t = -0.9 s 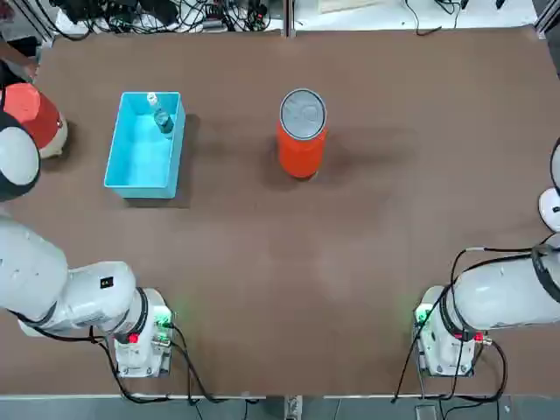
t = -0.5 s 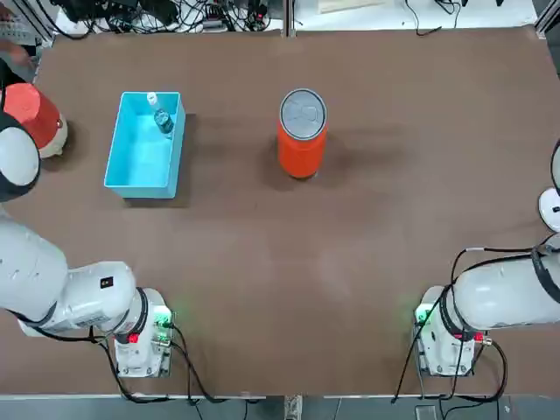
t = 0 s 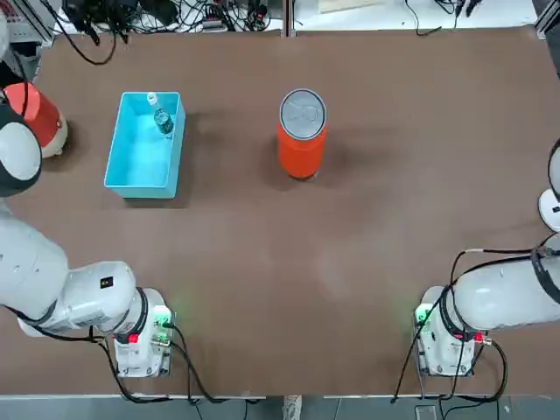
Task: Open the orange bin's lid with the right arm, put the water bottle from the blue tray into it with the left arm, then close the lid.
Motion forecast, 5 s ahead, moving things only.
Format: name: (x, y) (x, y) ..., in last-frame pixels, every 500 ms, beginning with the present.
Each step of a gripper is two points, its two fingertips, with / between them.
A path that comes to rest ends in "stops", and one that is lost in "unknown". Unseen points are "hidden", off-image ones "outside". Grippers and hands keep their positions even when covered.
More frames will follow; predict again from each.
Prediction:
clear water bottle: (161, 116) (161, 116) (161, 116) (157, 111) (150, 102) (130, 80) (163, 67) (222, 69) (269, 85) (289, 104) hidden
left gripper: (97, 45)/(126, 42) (127, 88)/(152, 86) (139, 102)/(161, 98) (140, 98)/(155, 95) (135, 89)/(146, 86) (113, 61)/(123, 58) (146, 45)/(158, 41) (204, 48)/(217, 42) (255, 69)/(268, 61) (276, 88)/(289, 80) (269, 85)/(293, 66)
right gripper: (466, 16)/(469, 16) (397, 31)/(401, 31) (340, 60)/(344, 60) (316, 84)/(319, 85) (296, 104)/(299, 105) (292, 108)/(296, 109) (297, 100)/(300, 101) (332, 69)/(335, 69) (341, 63)/(345, 64) stops

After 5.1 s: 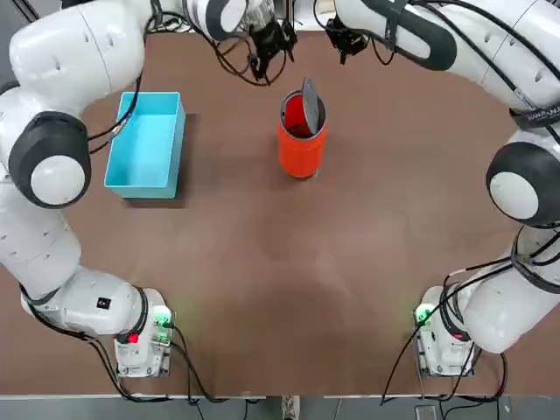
left gripper: (267, 83)/(293, 61) (206, 43)/(233, 31) outside (89, 30)/(115, 25) (89, 31)/(116, 26) (89, 30)/(116, 26) (86, 27)/(113, 23) stops
right gripper: (341, 63)/(345, 64) (335, 69)/(338, 69) (317, 88)/(320, 89) (303, 106)/(307, 106) (295, 111)/(299, 112) (293, 112)/(297, 113) (293, 112)/(297, 113) (308, 101)/(311, 102) (356, 67)/(359, 68) (422, 34)/(426, 35) (478, 15)/(482, 16)

